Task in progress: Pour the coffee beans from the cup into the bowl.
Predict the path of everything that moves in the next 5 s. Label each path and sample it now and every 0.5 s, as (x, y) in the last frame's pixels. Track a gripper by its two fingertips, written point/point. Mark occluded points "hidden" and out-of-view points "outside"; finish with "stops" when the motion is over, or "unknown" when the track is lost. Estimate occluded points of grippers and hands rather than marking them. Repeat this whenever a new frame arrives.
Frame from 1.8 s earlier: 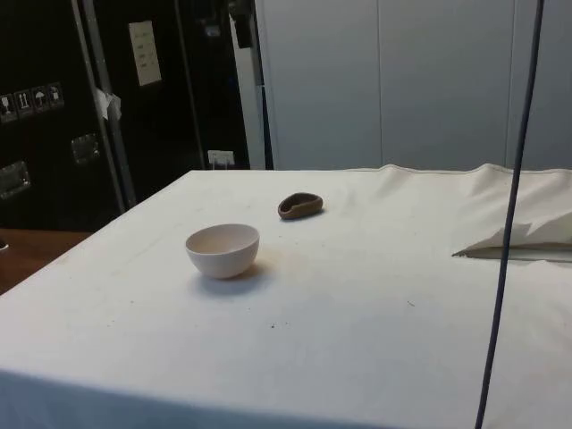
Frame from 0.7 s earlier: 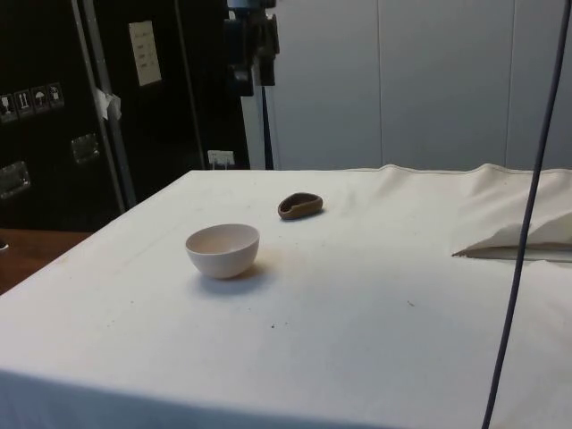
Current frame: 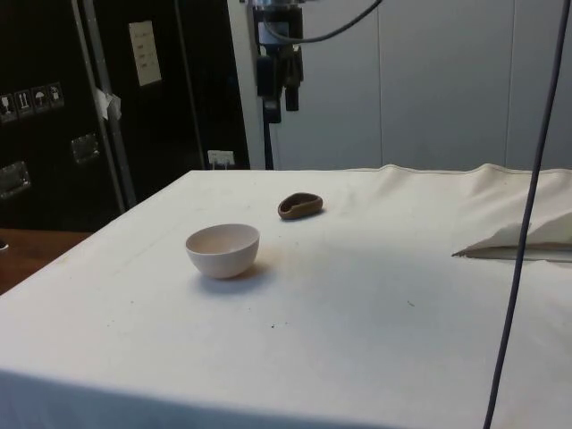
black two-finger gripper: (273, 122)/(292, 109) (282, 133)/(302, 120) (288, 139)/(309, 126) (290, 140)/(312, 127) (291, 143)/(316, 129) (296, 147)/(322, 132) (296, 161)/(326, 146) (292, 169)/(324, 157) (299, 176)/(331, 164) (305, 183)/(336, 172) (304, 189)/(336, 178)

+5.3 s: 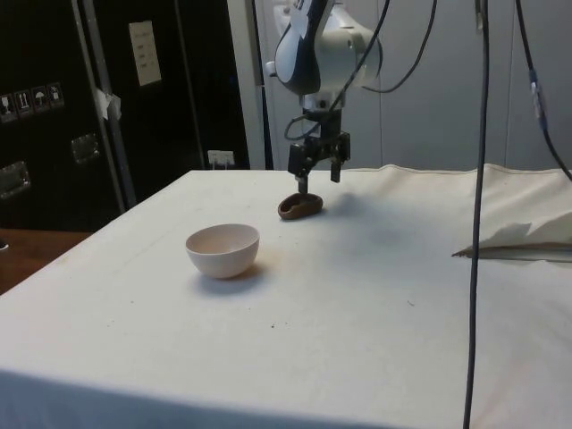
small brown cup: (300, 206) (300, 206) (300, 206) (300, 205) (302, 201) (303, 198) (299, 189) (293, 177) (288, 167) (283, 157) (270, 157)
black two-finger gripper: (303, 193)/(335, 181) (305, 197)/(338, 185) (303, 198)/(336, 188) (308, 200)/(330, 194) (311, 197)/(325, 193) (314, 195)/(321, 191) (310, 185)/(315, 182) (304, 174)/(309, 171) (298, 163)/(302, 160) (291, 153)/(295, 150) (279, 154)/(283, 151)

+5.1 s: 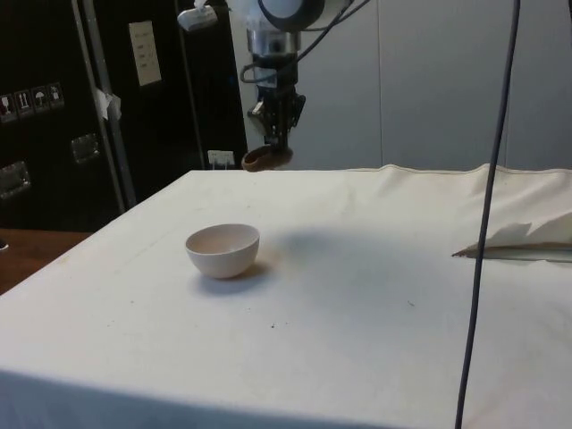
small brown cup: (267, 158) (256, 163) (244, 167) (233, 173) (235, 178) (236, 177) (237, 177) (236, 175) (235, 173) (232, 170) (228, 167)
black two-finger gripper: (276, 155)/(281, 151) (265, 159)/(269, 155) (253, 163)/(257, 159) (243, 167)/(248, 164) (244, 169)/(248, 165) (243, 167)/(247, 164) (242, 166)/(246, 162) (240, 164)/(244, 160) (237, 161)/(241, 157) (233, 159)/(238, 155) (228, 155)/(232, 151)

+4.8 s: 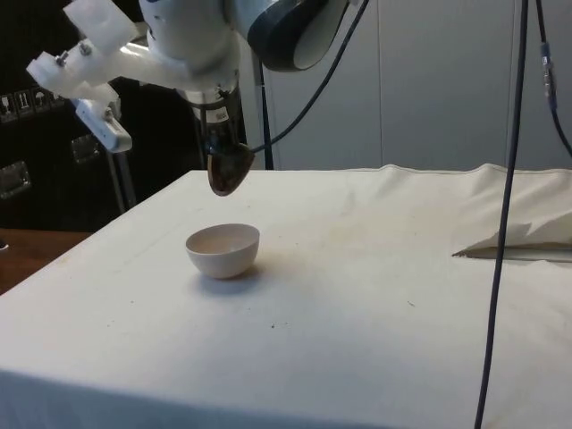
small brown cup: (230, 168) (226, 165) (222, 162) (218, 159) (217, 159) (213, 159) hidden hidden hidden hidden hidden
black two-finger gripper: (230, 156)/(234, 153) (225, 153)/(229, 149) (221, 149)/(224, 145) (217, 146)/(220, 143) (215, 145)/(219, 142) (211, 145)/(215, 141) (210, 149)/(213, 146) (211, 156)/(214, 153) (212, 163)/(215, 160) (215, 168)/(217, 164) (218, 170)/(220, 167)

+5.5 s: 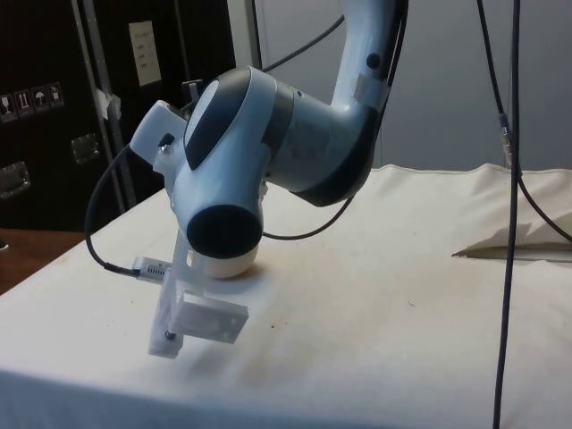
black two-finger gripper: (221, 173)/(223, 169) (220, 166)/(223, 162) (220, 159)/(223, 156) (221, 152)/(224, 148) (225, 142)/(228, 139) (230, 134)/(232, 130) (238, 127)/(241, 124) (245, 127)/(248, 123) (251, 127)/(255, 124) (256, 130)/(260, 126) (260, 135)/(264, 131)

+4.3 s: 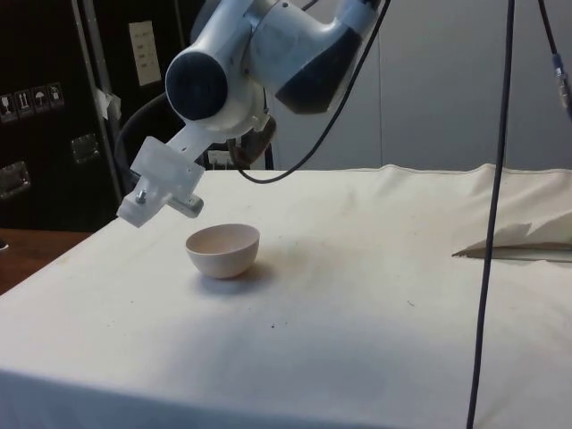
small brown cup: (255, 140) (259, 145) (263, 149) (266, 153) (271, 156) (276, 161) (282, 166) (288, 170) (292, 174) (291, 178) (290, 180)
black two-finger gripper: (255, 128)/(258, 124) (259, 133)/(262, 129) (263, 138)/(266, 134) (266, 143)/(270, 139) (271, 146)/(275, 142) (276, 151)/(280, 147) (281, 156)/(285, 153) (287, 160)/(291, 156) (290, 164)/(293, 160) (288, 168)/(292, 165) (288, 170)/(291, 166)

